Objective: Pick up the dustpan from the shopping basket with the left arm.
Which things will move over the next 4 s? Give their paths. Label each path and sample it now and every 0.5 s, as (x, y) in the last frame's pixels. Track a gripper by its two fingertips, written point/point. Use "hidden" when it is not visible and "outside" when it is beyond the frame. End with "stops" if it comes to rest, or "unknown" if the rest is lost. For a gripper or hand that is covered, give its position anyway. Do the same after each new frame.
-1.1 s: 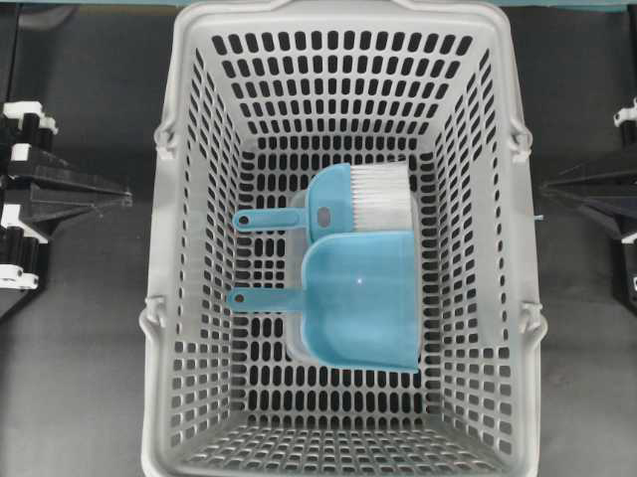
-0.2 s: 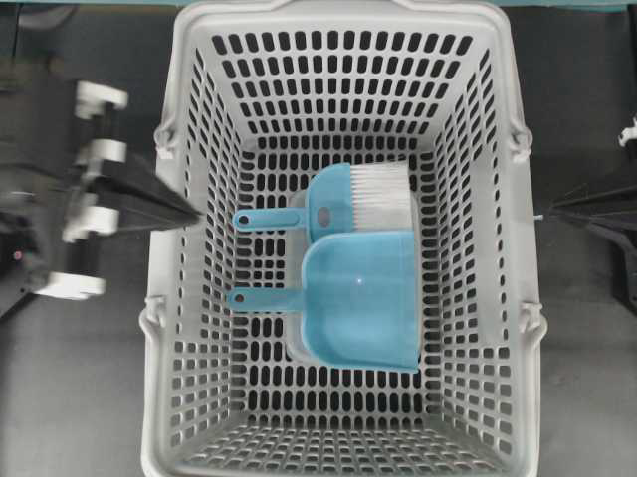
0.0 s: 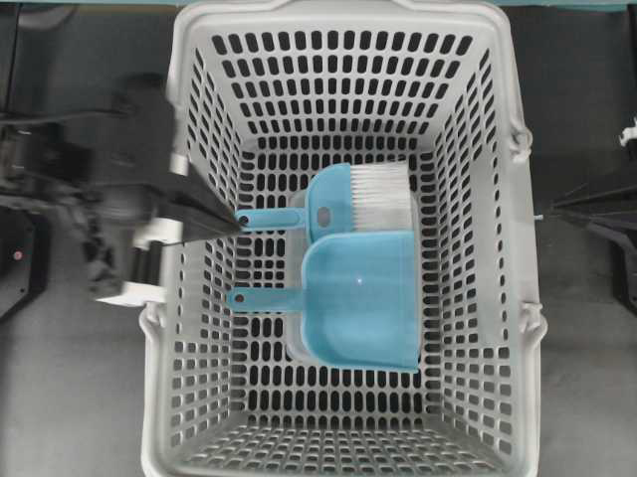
blue plastic dustpan: (344, 300) (344, 300) (344, 299) (344, 297) (355, 287) (351, 259) (346, 254) (349, 252) (350, 249)
robot's left gripper: (253, 226)/(252, 235) (295, 224)/(287, 304) (293, 258)/(289, 328) (283, 276)/(283, 316) (291, 277)/(292, 305) (278, 253)/(277, 285) (273, 248)/(273, 280) (277, 243)/(277, 275) (277, 243)/(277, 275)
robot's right gripper: (576, 220)/(574, 205) (583, 258)/(570, 169) (582, 258)/(570, 172) (581, 258)/(569, 172) (580, 259)/(568, 174) stops

